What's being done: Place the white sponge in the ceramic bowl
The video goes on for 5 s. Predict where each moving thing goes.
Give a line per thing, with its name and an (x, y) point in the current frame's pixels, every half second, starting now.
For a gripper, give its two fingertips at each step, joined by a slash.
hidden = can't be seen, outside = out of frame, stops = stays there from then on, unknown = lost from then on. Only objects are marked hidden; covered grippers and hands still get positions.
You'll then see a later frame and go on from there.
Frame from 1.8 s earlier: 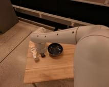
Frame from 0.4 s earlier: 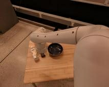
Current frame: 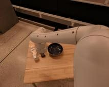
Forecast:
robot's right gripper: (38, 57)/(49, 56) (38, 53)/(48, 51) (36, 52)/(46, 46) (41, 48)/(50, 43) (47, 42)/(54, 35) (48, 38)/(54, 31) (50, 36)/(56, 30) (51, 33)/(58, 28) (51, 37)/(58, 34) (51, 40)/(57, 37) (53, 42)/(59, 39)

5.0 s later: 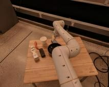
blue-gray oblong object: (54, 42) (54, 41) (55, 41) (55, 41) (55, 41) (55, 41) (55, 42) (55, 40) (55, 36) (54, 30) (51, 28)
robot's right gripper: (53, 42)/(59, 39) (53, 43)/(58, 41) (52, 43)/(58, 40) (52, 41)/(58, 38) (53, 39)/(59, 36) (52, 41)/(58, 39) (55, 44)/(60, 42) (57, 42)/(58, 42) (59, 35)/(59, 35) (56, 29)/(57, 29) (55, 29)/(55, 28)

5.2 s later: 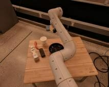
blue-gray oblong object: (50, 28) (50, 24) (52, 23) (56, 24) (56, 25) (57, 25) (59, 27) (58, 29) (56, 30) (55, 30) (54, 32)
robot's right gripper: (54, 28)/(54, 28) (54, 25)/(54, 25) (57, 25)/(57, 25) (60, 27)/(60, 26) (60, 27)/(60, 26) (60, 27)/(60, 26) (63, 30)/(63, 30) (61, 32)/(61, 32) (59, 32)/(60, 31) (58, 32)/(58, 32) (57, 33)/(57, 33)

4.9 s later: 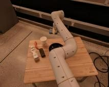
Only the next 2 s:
blue-gray oblong object: (53, 32) (56, 33) (58, 34) (55, 35) (52, 36)
robot's right gripper: (57, 33)/(57, 33) (62, 34)/(63, 34) (62, 35)/(62, 35) (57, 37)/(57, 37) (55, 37)/(55, 37)

